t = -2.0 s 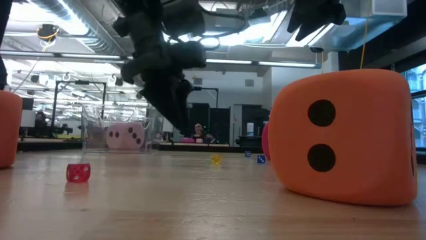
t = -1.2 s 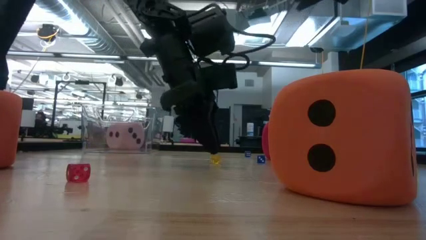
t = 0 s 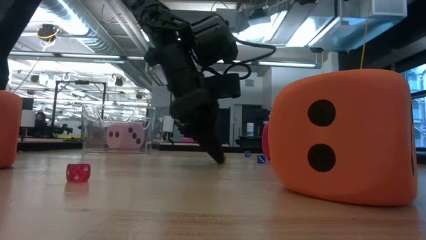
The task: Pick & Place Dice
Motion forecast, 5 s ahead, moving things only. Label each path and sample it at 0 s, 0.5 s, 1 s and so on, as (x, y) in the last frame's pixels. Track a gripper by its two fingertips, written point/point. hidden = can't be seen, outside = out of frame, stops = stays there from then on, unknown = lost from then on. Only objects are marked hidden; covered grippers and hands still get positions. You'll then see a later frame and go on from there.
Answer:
small yellow die: (222, 159) (224, 159) (229, 120) (197, 87) (148, 95) (131, 109) (120, 114) (119, 114) (119, 121) (120, 133) (121, 145)
robot's left gripper: (220, 160)/(220, 160) (222, 156)/(222, 156) (225, 116)/(225, 116) (194, 83)/(194, 83) (146, 91)/(146, 91) (130, 106)/(130, 106) (118, 110)/(118, 110) (117, 110)/(117, 110) (115, 110)/(120, 110) (115, 82)/(120, 74) (47, 30)/(44, 11)

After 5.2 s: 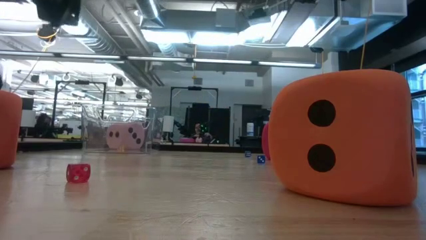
large orange foam die: (0, 129) (0, 129) (0, 129) (0, 129) (0, 129) (0, 129) (0, 129) (0, 129) (0, 129) (14, 118) (60, 91)
robot's left gripper: (56, 21)/outside (8, 22)/outside outside outside outside outside outside outside outside outside (48, 69)/(47, 70)
robot's right gripper: outside/(301, 2) outside/(301, 1) outside/(303, 1) outside outside outside outside outside outside outside outside

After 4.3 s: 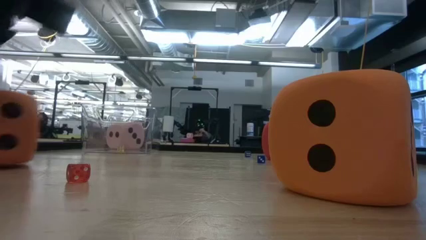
large orange foam die: (4, 128) (29, 103) (107, 74) (146, 59) (139, 73) (133, 96) (136, 115) (139, 125) (138, 129) (135, 130) (133, 131)
robot's left gripper: outside (10, 66)/(7, 68) (106, 55)/(106, 56) (139, 40)/(140, 40) (137, 59)/(137, 59) (132, 77)/(132, 77) (135, 99)/(135, 99) (137, 110)/(137, 110) (138, 110)/(138, 110) (140, 111)/(139, 112) (142, 91)/(140, 92)

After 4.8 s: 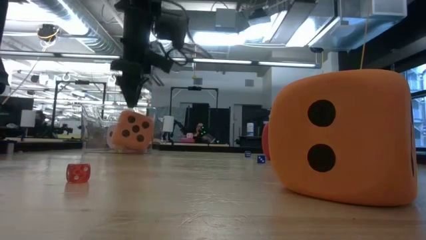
robot's left gripper: (134, 104)/(131, 106) (144, 69)/(143, 62) (115, 48)/(108, 36) (59, 32)/(54, 20) outside outside outside outside outside outside outside

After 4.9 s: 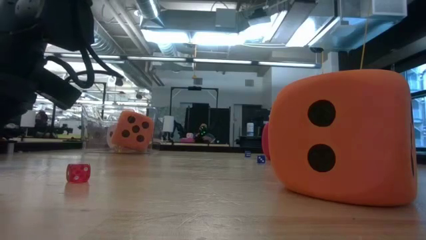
robot's left gripper: outside outside (30, 114)/(30, 114) (102, 66)/(102, 66) (116, 79)/(116, 79) (115, 102)/(115, 102) (117, 109)/(117, 109) (111, 109)/(112, 109) (110, 109)/(114, 108) (100, 108)/(105, 106) (101, 109)/(108, 107)

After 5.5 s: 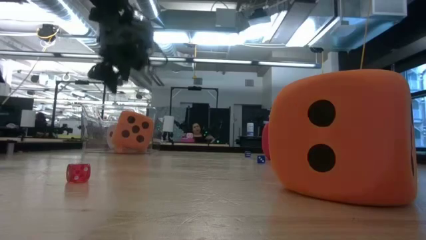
robot's left gripper: (114, 91)/(124, 80) (154, 16)/outside (156, 2)/outside (153, 2)/outside (150, 9)/outside (150, 9)/outside stops
robot's right gripper: outside outside (276, 43)/(282, 51) (274, 83)/(282, 83) (276, 106)/(281, 102) (278, 126)/(282, 120) (279, 134)/(281, 127) (280, 132)/(280, 131) (261, 126)/(261, 126) (266, 125)/(266, 125) (277, 125)/(277, 125)

